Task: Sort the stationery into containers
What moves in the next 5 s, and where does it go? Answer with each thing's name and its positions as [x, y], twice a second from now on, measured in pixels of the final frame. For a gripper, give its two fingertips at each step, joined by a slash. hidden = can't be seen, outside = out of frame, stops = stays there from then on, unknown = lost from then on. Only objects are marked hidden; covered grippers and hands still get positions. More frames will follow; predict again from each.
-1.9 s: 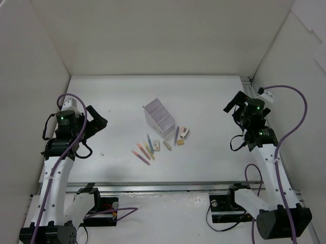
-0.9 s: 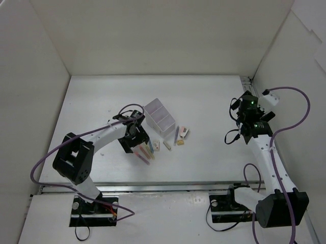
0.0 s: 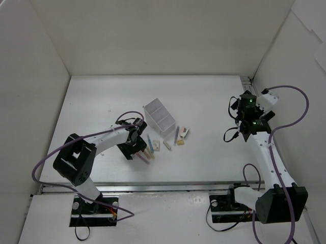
pink and purple highlighter: [141, 157] [141, 157] [138, 160] hidden hidden hidden hidden hidden [156, 107] stops
robot's left gripper: [133, 158]/[141, 152] [136, 157]/[139, 155] [135, 157]/[136, 157] [135, 135]/[136, 135] [140, 95]/[140, 95] [147, 87]/[148, 87] [152, 94]/[154, 94] [142, 95]/[159, 95] [121, 114]/[140, 113] [108, 135]/[126, 132] [107, 137]/[125, 133]
robot's right gripper: [241, 105]/[256, 119] [244, 105]/[258, 118] [245, 104]/[259, 118] [234, 102]/[250, 113] [217, 104]/[233, 110] [217, 102]/[233, 109] [217, 103]/[233, 109] [207, 106]/[224, 111] [181, 129]/[198, 128] [166, 137]/[183, 135] [166, 134]/[179, 134]

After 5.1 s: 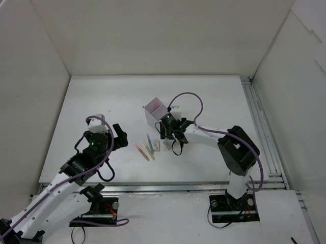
grey-purple highlighter: hidden hidden hidden hidden [178, 116] [158, 104] [150, 101] [151, 103] [149, 94] [147, 98] [146, 97]
small yellow eraser: [180, 143] hidden hidden hidden [187, 142] stops
robot's left gripper: [107, 137]/[125, 133] [107, 138]/[125, 134] [108, 138]/[126, 134] [105, 139]/[123, 134] [106, 139]/[124, 135] [105, 139]/[123, 135] [103, 143]/[121, 137] [103, 143]/[121, 137] [103, 143]/[121, 137] [104, 143]/[122, 137] [106, 142]/[124, 136]
robot's right gripper: [166, 134]/[179, 134] [169, 137]/[180, 137] [174, 136]/[181, 136] [178, 134]/[178, 134] [180, 125]/[181, 124] [156, 102]/[156, 102] [151, 103]/[152, 103] [151, 104]/[152, 103] [149, 94]/[149, 93] [147, 98]/[147, 98] [146, 97]/[147, 96]

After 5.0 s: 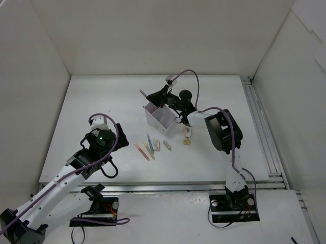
grey-purple highlighter: [146, 97] [160, 121] [172, 143] [177, 143] hidden hidden hidden [178, 143] [175, 138] [161, 105] [153, 99]
robot's left gripper: [106, 142]/[124, 136] [108, 140]/[126, 134] [111, 139]/[129, 133] [119, 134]/[137, 132] [118, 137]/[136, 135] [116, 138]/[134, 135] [116, 139]/[134, 137] [116, 139]/[134, 137] [116, 140]/[133, 137] [112, 137]/[130, 134] [107, 138]/[126, 135]
robot's right gripper: [147, 97]/[147, 96] [147, 96]/[148, 95] [157, 100]/[166, 92] [169, 131]/[183, 124] [172, 146]/[184, 136] [167, 139]/[179, 130] [169, 141]/[177, 135] [172, 138]/[175, 136] [172, 143]/[173, 143] [157, 103]/[157, 103] [151, 97]/[151, 97]

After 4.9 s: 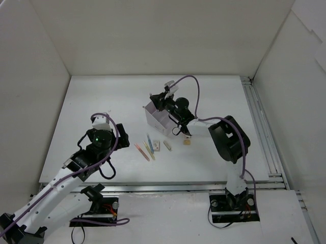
grey-purple highlighter: [153, 100] [152, 97] [152, 94] [153, 91] [151, 95] [148, 100] [154, 100] [154, 99] [158, 100] [159, 100] [160, 96]
robot's left gripper: [108, 138]/[126, 135] [107, 139]/[125, 135] [107, 138]/[126, 134] [124, 113]/[140, 113] [151, 101]/[159, 108] [159, 102]/[162, 109] [161, 106]/[161, 106] [160, 105]/[160, 106] [162, 108]/[162, 109] [158, 107]/[164, 113] [132, 118]/[146, 123]
robot's right gripper: [151, 96]/[152, 96] [149, 94]/[150, 93] [147, 82]/[147, 81] [148, 83]/[148, 83] [152, 90]/[152, 90] [147, 95]/[147, 95] [154, 92]/[154, 92] [154, 91]/[155, 91] [152, 98]/[153, 97] [154, 98]/[155, 98] [158, 90]/[159, 89]

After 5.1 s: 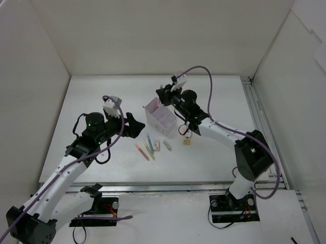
grey-purple highlighter: [160, 96] [153, 100] hidden hidden hidden hidden hidden hidden hidden hidden hidden
blue highlighter: [150, 144] [150, 144] [150, 144] [150, 144] [150, 144] [150, 144] [150, 144] [150, 144] [150, 143] [150, 143] [142, 120]
robot's left gripper: [129, 120]/[144, 124] [107, 135]/[125, 133] [108, 138]/[125, 134] [108, 139]/[125, 135] [101, 147]/[119, 140] [99, 151]/[116, 144] stops
robot's right gripper: [157, 90]/[158, 90] [149, 95]/[150, 95] [147, 99]/[152, 97] [149, 106]/[164, 100] [145, 141]/[160, 133] [143, 137]/[154, 134] [145, 134]/[150, 133] [145, 138]/[150, 137] [147, 139]/[150, 138] [148, 138]/[148, 137] [137, 118]/[138, 117]

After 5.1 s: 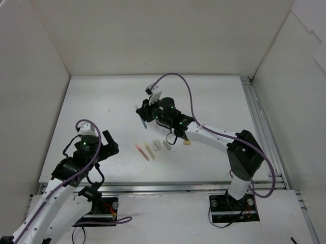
blue highlighter: [141, 117] [150, 96] [150, 100] [152, 101] hidden hidden hidden hidden hidden hidden hidden
robot's left gripper: [99, 152]/[116, 145] [99, 149]/[117, 141] [102, 147]/[119, 140] [102, 145]/[120, 138] [103, 144]/[120, 138] [106, 145]/[123, 138] [125, 147]/[139, 139] [134, 152]/[145, 146] [138, 151]/[141, 149] [139, 148]/[139, 148] [134, 107]/[135, 107]
robot's right gripper: [137, 111]/[138, 110] [147, 90]/[147, 89] [148, 95]/[149, 95] [148, 99]/[152, 96] [145, 102]/[154, 91] [152, 119]/[168, 112] [181, 115]/[201, 115] [192, 121]/[211, 122] [194, 121]/[213, 123] stops

